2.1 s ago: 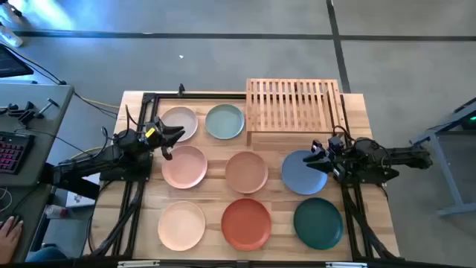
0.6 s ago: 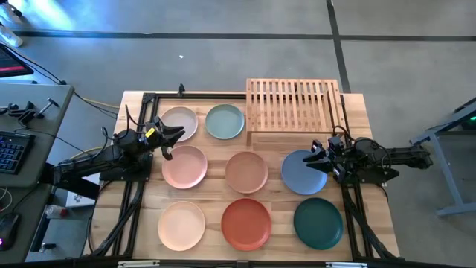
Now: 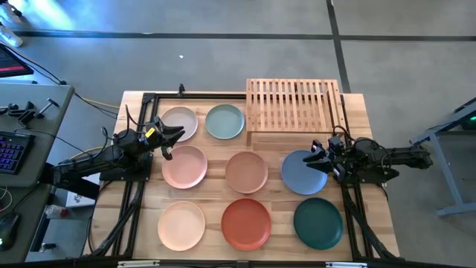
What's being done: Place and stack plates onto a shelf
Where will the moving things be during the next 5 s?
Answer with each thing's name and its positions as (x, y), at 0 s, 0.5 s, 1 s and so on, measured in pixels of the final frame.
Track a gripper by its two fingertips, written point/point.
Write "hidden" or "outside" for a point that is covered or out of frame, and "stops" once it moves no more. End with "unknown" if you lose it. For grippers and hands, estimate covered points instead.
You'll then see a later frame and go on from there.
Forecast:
robot's left gripper: (184, 129)/(185, 132) (184, 129)/(185, 132) (184, 129)/(185, 132) (184, 128)/(185, 131) (181, 125)/(181, 127) (181, 125)/(181, 127) (170, 114)/(170, 115) (174, 104)/(175, 106) (185, 113)/(187, 114) (186, 119)/(188, 120) (186, 125)/(187, 126)
robot's right gripper: (306, 164)/(303, 161) (306, 164)/(303, 161) (306, 164)/(303, 161) (306, 164)/(303, 161) (306, 164)/(303, 160) (305, 160)/(303, 157) (323, 146)/(320, 141) (318, 140)/(316, 136) (299, 158)/(299, 155) (293, 174)/(295, 171) (294, 183)/(297, 181)

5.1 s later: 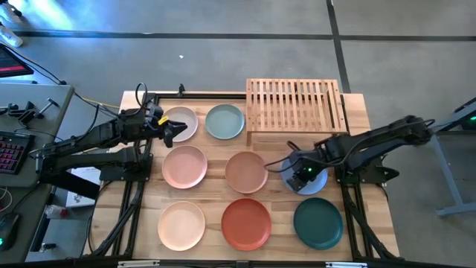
blue plate: (304, 172) (304, 172) (304, 172) (305, 172) (304, 172) (303, 173) (301, 170) (298, 166) (297, 158) (302, 136) (307, 115)
robot's right gripper: (294, 185)/(297, 183) (290, 188)/(293, 185) (289, 190)/(292, 186) (289, 189)/(292, 186) (291, 188)/(291, 188) (289, 188)/(289, 188) (289, 186)/(289, 186) (289, 183)/(289, 183) (286, 172)/(286, 172) (280, 137)/(280, 137) (290, 113)/(290, 113)

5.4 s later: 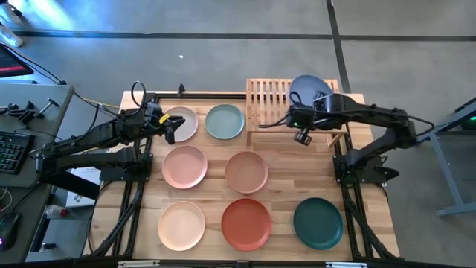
blue plate: (311, 98) (317, 102) (320, 104) stops
robot's left gripper: (183, 118)/(185, 120) (183, 118)/(185, 120) (183, 118)/(185, 120) (183, 118)/(185, 120) (183, 119)/(185, 121) (190, 116)/(192, 119) (194, 132)/(195, 135) (190, 153)/(192, 155) (193, 165)/(195, 167) (198, 174)/(200, 176) (202, 177)/(205, 179)
robot's right gripper: (306, 117)/(306, 117) (314, 119)/(314, 119) (311, 124)/(311, 124) (308, 123)/(309, 123) (304, 119)/(307, 115) (295, 109)/(298, 105) (283, 139)/(285, 136) (271, 158)/(274, 154) (268, 144)/(271, 140) (269, 135)/(272, 131) (270, 135)/(272, 131)

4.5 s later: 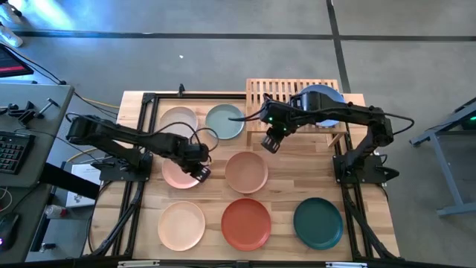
pink plate: (184, 167) (184, 167) (184, 167) (184, 167) (183, 166) (184, 166) (188, 162) (193, 155) (199, 136) (203, 126) (213, 117)
robot's left gripper: (198, 174)/(200, 176) (202, 177)/(205, 179) (202, 178)/(205, 180) (202, 176)/(205, 178) (201, 176)/(203, 178) (201, 179)/(201, 179) (202, 177)/(202, 178) (204, 171)/(204, 171) (202, 157)/(202, 157) (202, 148)/(202, 148) (206, 138)/(206, 138)
robot's right gripper: (269, 135)/(272, 131) (270, 135)/(272, 131) (271, 136)/(273, 131) (271, 136)/(273, 131) (271, 136)/(273, 131) (271, 136)/(273, 131) (267, 134)/(269, 130) (267, 132)/(269, 128) (266, 127)/(268, 123) (265, 115)/(268, 111) (264, 105)/(268, 102)

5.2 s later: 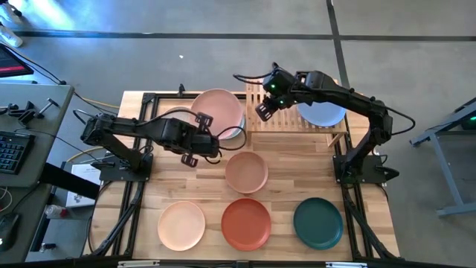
pink plate: (216, 114) (224, 115) (231, 115) (236, 115) (237, 114) (238, 114) (240, 117) (242, 120) (253, 118) (269, 111) (286, 108)
robot's left gripper: (206, 137)/(206, 137) (214, 137)/(214, 137) (217, 137)/(217, 137) (220, 134)/(220, 134) (221, 134)/(221, 134) (223, 134)/(222, 134) (223, 135)/(222, 137) (223, 133)/(221, 140) (221, 135)/(219, 141) (220, 135)/(218, 141) (217, 124)/(217, 130)
robot's right gripper: (264, 104)/(268, 101) (258, 99)/(263, 97) (256, 103)/(261, 101) (258, 109)/(263, 107) (261, 108)/(261, 108) (262, 110)/(263, 110) (263, 110)/(263, 110) (264, 111)/(264, 111) (268, 109)/(268, 109) (287, 102)/(287, 102) (314, 94)/(314, 94)

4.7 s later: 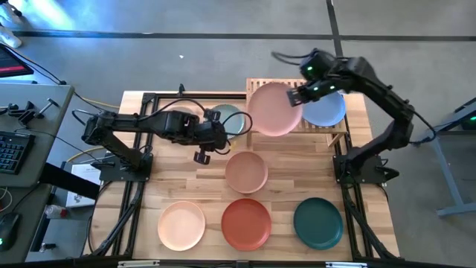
pink plate: (275, 109) (293, 108) (306, 108) (317, 103) (322, 99) (322, 99) (321, 100) (320, 102) stops
robot's left gripper: (220, 133)/(218, 139) (215, 119)/(216, 125) (215, 116)/(215, 122) (215, 116)/(216, 122) (215, 116)/(216, 122) (215, 116)/(216, 122) (215, 116)/(216, 122) (215, 116)/(216, 122) (215, 116)/(216, 122) (215, 116)/(216, 122) (207, 126)/(208, 131)
robot's right gripper: (298, 97)/(298, 97) (319, 92)/(319, 92) (327, 106)/(327, 106) (343, 107)/(343, 107) (344, 107)/(344, 107) (344, 109)/(344, 109) (344, 108)/(344, 108) (344, 108)/(344, 108) (343, 106)/(345, 108) (340, 106)/(343, 108) (317, 102)/(318, 103)

